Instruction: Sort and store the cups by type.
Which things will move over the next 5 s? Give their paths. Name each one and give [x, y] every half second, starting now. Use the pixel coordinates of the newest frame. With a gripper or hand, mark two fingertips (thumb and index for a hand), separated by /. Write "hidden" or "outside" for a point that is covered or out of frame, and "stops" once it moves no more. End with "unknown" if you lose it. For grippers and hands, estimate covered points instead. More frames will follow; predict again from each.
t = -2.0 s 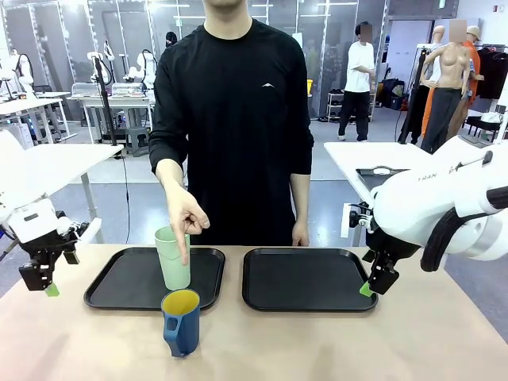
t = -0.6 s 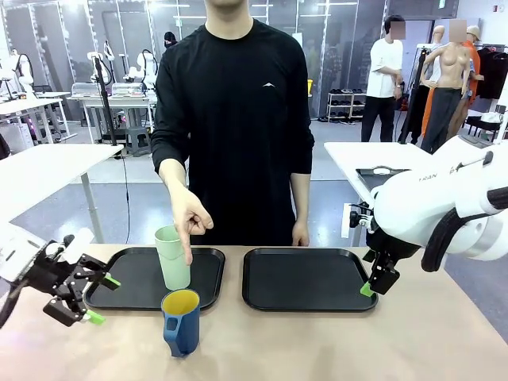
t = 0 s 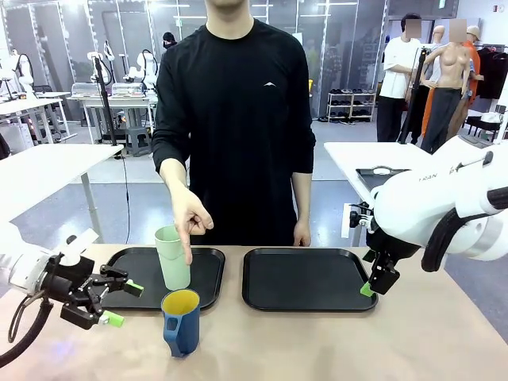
hand on the left: [211, 228]/[189, 264] [210, 229]/[188, 265] [210, 229]/[188, 265] [211, 229]/[189, 265] [211, 229]/[190, 265] [212, 229]/[190, 264] [212, 229]/[190, 265] [213, 222]/[194, 254] [214, 212]/[199, 241] [215, 203]/[204, 227] [196, 222]/[189, 238]
robot's left gripper: [123, 323]/[142, 293] [124, 323]/[144, 293] [123, 323]/[143, 293] [143, 333]/[158, 303] [161, 340]/[174, 309] [173, 337]/[184, 307] [182, 335]/[194, 306] [186, 335]/[198, 306] [192, 334]/[202, 312] [199, 328]/[202, 320] [190, 332]/[201, 309]

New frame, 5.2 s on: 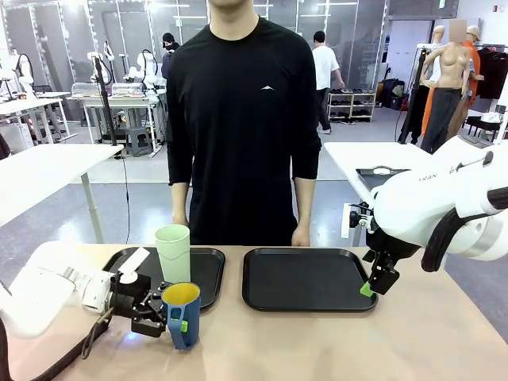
blue mug with yellow interior: [182, 315] [178, 304] [176, 302] [175, 303] [199, 305] [251, 295] [271, 266] [288, 262] [291, 270] [290, 272] [289, 275]
hand on the left: [187, 233]/[182, 245] [185, 236]/[181, 249] [177, 239]/[174, 252] [171, 242]/[167, 254] [168, 243]/[165, 255] [167, 243]/[164, 255] stops
hand on the right: [294, 250]/[300, 257] [291, 251]/[297, 259] [282, 250]/[289, 257] [275, 249]/[283, 256] [275, 248]/[283, 254] [275, 247]/[283, 253] [274, 246]/[281, 253] stops
robot's left gripper: [189, 328]/[200, 306] [185, 316]/[196, 294] [184, 314]/[195, 292] [184, 316]/[195, 293] [212, 317]/[216, 295] [265, 306]/[260, 285] [288, 264]/[279, 246] [304, 272]/[294, 255] [305, 279]/[295, 261] [303, 282]/[293, 264] [302, 281]/[291, 263]

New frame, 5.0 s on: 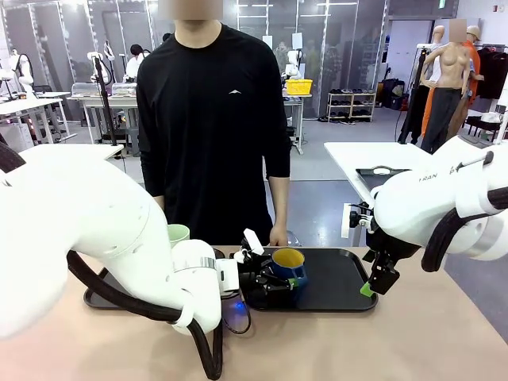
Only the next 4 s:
robot's left gripper: [302, 281]/[291, 263] [301, 282]/[290, 263] [294, 292]/[280, 270] [289, 285]/[275, 264] [277, 285]/[263, 264] [270, 292]/[256, 270] [263, 287]/[249, 264] stops

